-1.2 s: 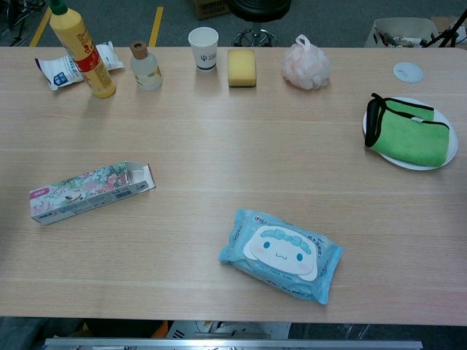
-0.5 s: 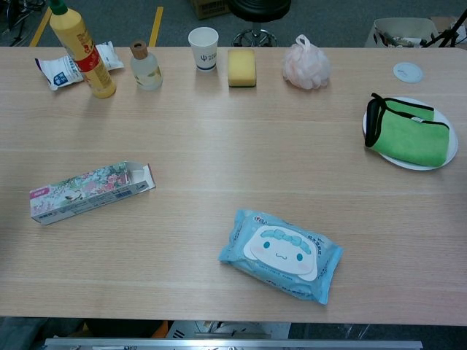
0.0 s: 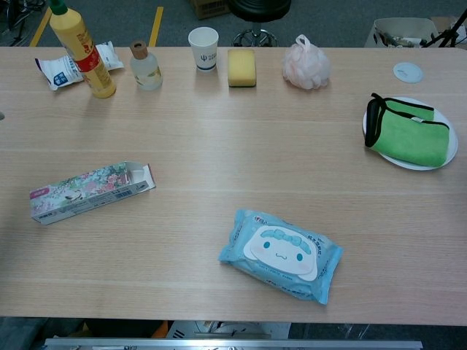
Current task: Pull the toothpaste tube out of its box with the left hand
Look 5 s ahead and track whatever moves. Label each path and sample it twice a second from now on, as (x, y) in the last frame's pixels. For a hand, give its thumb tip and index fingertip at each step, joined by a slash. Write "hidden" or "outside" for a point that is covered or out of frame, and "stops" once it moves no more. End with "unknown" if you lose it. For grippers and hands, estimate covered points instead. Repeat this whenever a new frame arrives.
floral toothpaste box: (91, 192) (91, 192) (91, 192) (91, 192) (91, 192) (91, 192) (91, 192) (91, 192) (92, 193) (91, 190) (79, 177)
left robot hand: (0, 171)/(3, 116) (25, 188)/(38, 124) (49, 204)/(66, 134) (62, 205)/(77, 139) (68, 205)/(82, 142) (71, 209)/(86, 148) (73, 212)/(88, 156) (74, 213)/(89, 169) (77, 211)/(87, 175) (76, 208)/(86, 172) (64, 195)/(78, 157)

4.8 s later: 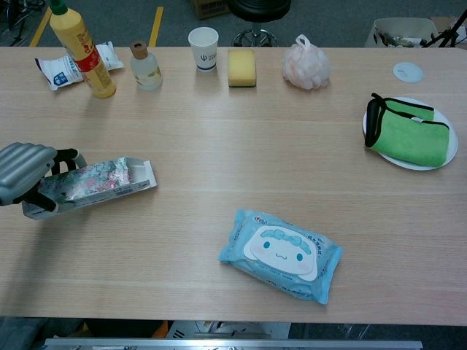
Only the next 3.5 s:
floral toothpaste box: (88, 187) (67, 160) (60, 133) (55, 133) (51, 127) (52, 125) (67, 158) (75, 179)
white toothpaste tube: hidden hidden hidden (137, 149) (152, 154) (159, 156) stops
left robot hand: (73, 206)/(85, 168) (52, 179)/(69, 141) (34, 151)/(60, 115) (21, 146)/(53, 115) (19, 143)/(47, 109) (26, 145)/(47, 104) (36, 152)/(53, 102) (25, 143)/(33, 87)

